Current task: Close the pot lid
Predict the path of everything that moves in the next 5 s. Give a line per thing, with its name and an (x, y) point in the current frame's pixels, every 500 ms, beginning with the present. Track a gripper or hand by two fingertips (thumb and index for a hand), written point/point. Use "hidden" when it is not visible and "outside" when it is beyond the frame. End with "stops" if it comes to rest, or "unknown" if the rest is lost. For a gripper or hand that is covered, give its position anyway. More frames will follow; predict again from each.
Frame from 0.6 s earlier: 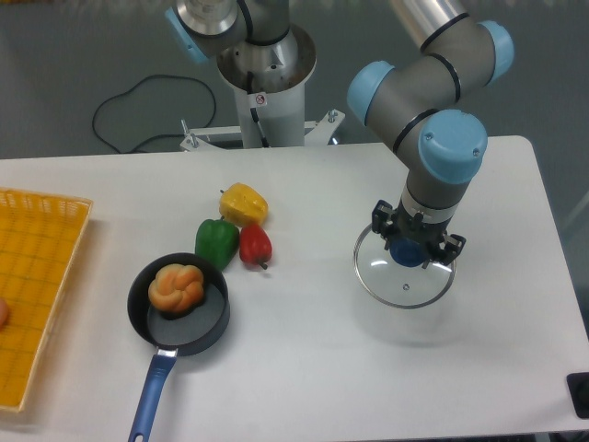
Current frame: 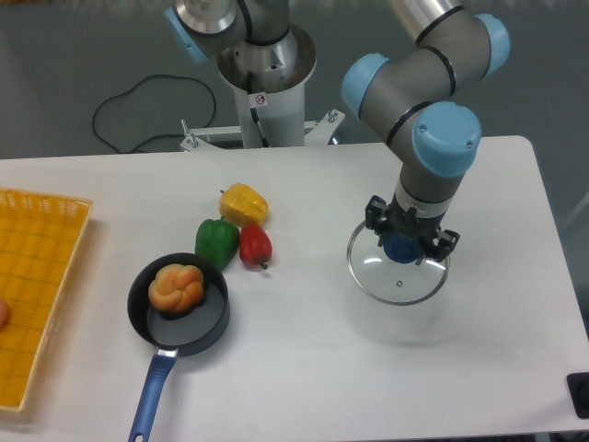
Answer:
glass lid with blue knob: (398, 262) (351, 269) (304, 277) (253, 282) (206, 286) (184, 288) (176, 290) (174, 293) stops
gripper: (412, 259)/(387, 247) (379, 259)/(353, 247) (324, 273)/(299, 261) (261, 277)/(237, 265) (208, 285)/(184, 273) (192, 287)/(169, 274) (181, 288)/(159, 275) (179, 293)/(156, 280) stops

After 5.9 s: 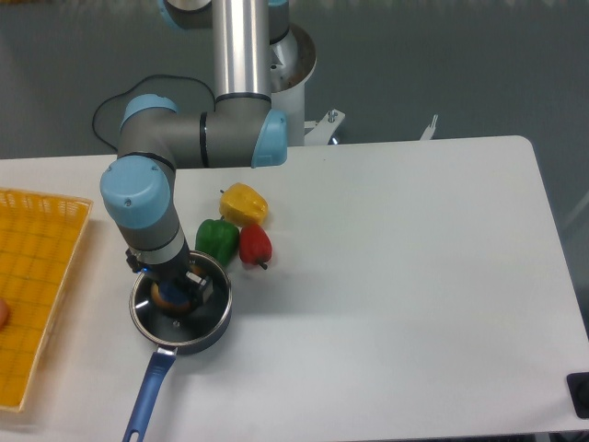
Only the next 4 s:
glass lid with blue knob: (180, 298) (181, 298) (181, 296) (182, 295) (184, 296) (184, 296) (184, 296) (203, 296) (325, 311)
dark pot with blue handle: (178, 311) (179, 309) (179, 308) (179, 308) (180, 308) (180, 308) (180, 308) (202, 309) (318, 320)
knotted bread roll: (179, 287) (183, 285) (184, 285) (184, 285) (184, 285) (184, 285) (184, 285) (203, 284) (331, 298)
human hand on the left: outside outside outside outside outside outside (74, 439)/(61, 429) (171, 421)/(163, 376) (236, 393)/(247, 355)
gripper: (191, 299)/(168, 286) (191, 298)/(167, 286) (191, 296)/(167, 284) (192, 294)/(168, 282) (194, 295)/(166, 280) (203, 296)/(161, 274) (197, 261)/(153, 239) (319, 208)/(273, 185) (457, 193)/(412, 165)

